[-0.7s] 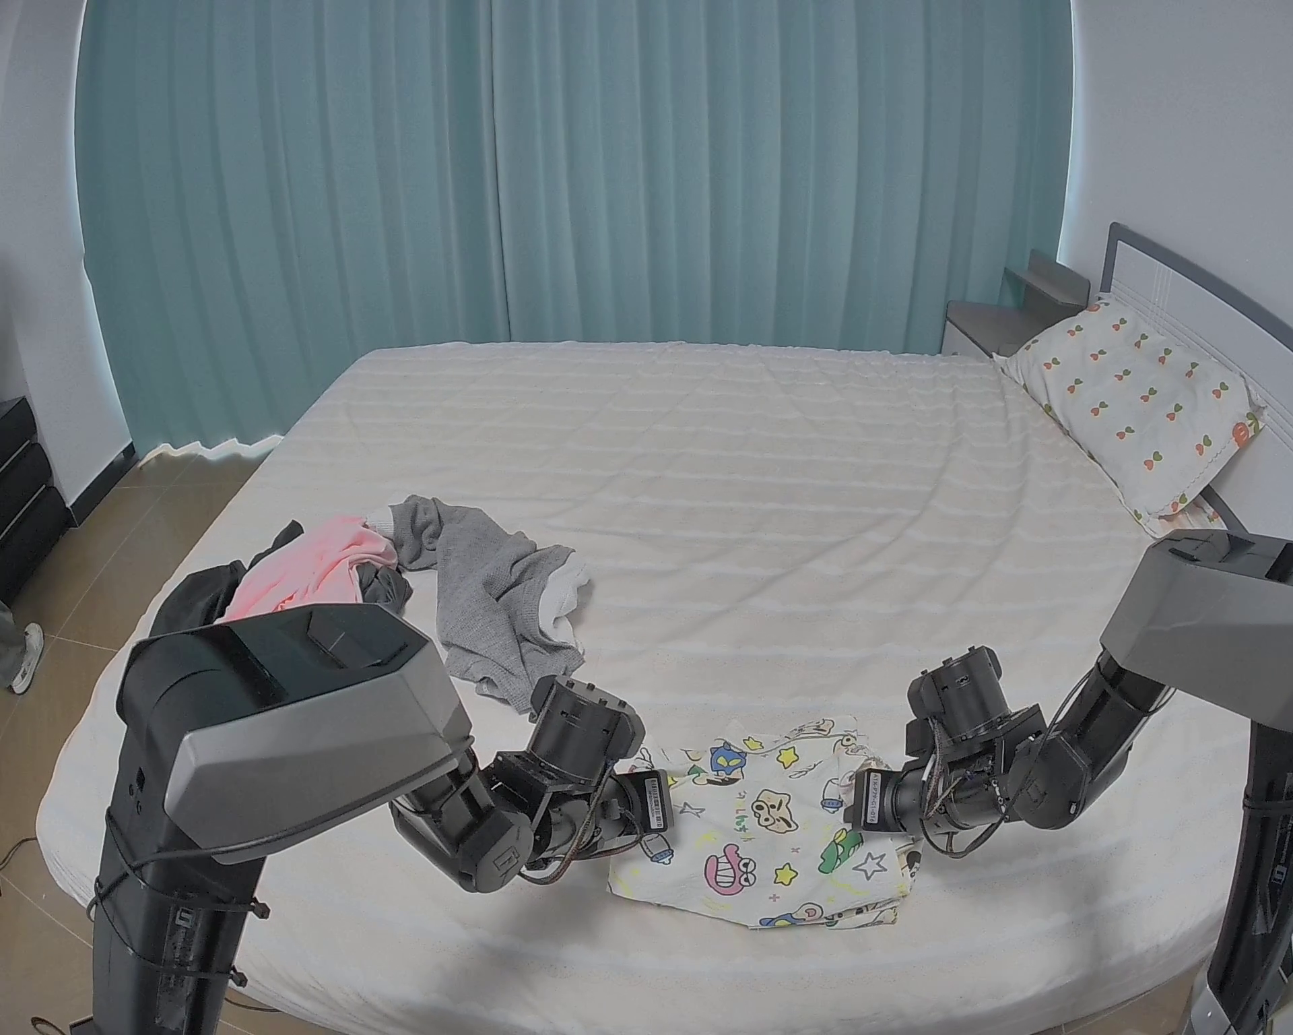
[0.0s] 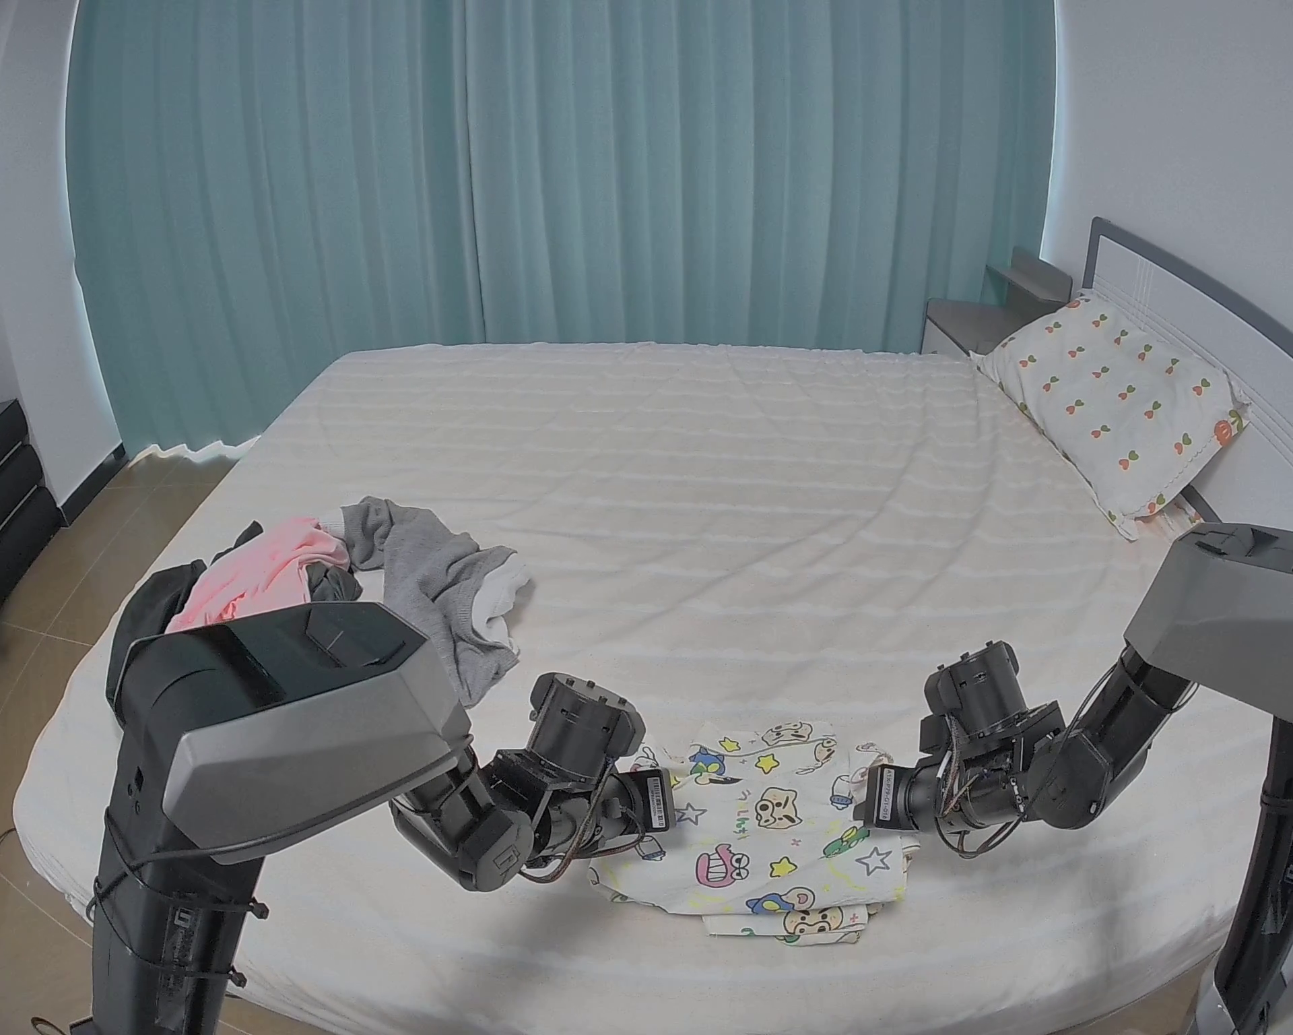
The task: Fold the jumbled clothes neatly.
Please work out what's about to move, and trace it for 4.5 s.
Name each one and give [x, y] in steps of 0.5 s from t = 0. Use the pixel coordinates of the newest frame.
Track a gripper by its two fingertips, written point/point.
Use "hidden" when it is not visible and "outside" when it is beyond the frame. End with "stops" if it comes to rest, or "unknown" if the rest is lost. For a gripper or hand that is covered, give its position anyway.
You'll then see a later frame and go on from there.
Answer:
white cartoon-print garment: [754, 825] [760, 828] [766, 831] [758, 844] [756, 852] stops
robot's left gripper: [648, 793]/[653, 793] [652, 786]/[657, 785] [652, 790]/[657, 789] [629, 802]/[667, 798] [566, 838]/[661, 843] [532, 815]/[631, 810] [369, 680]/[488, 660] [49, 651]/[136, 619] outside/[33, 815] [71, 860]/[159, 907]
robot's right gripper: [860, 810]/[867, 810] [873, 807]/[880, 808] [873, 811]/[880, 812] [866, 825]/[879, 827] [870, 857]/[952, 853] [902, 810]/[985, 809] [1037, 710]/[1117, 707] [1202, 750]/[1271, 733] [1234, 849]/outside [1215, 875]/[1282, 830]

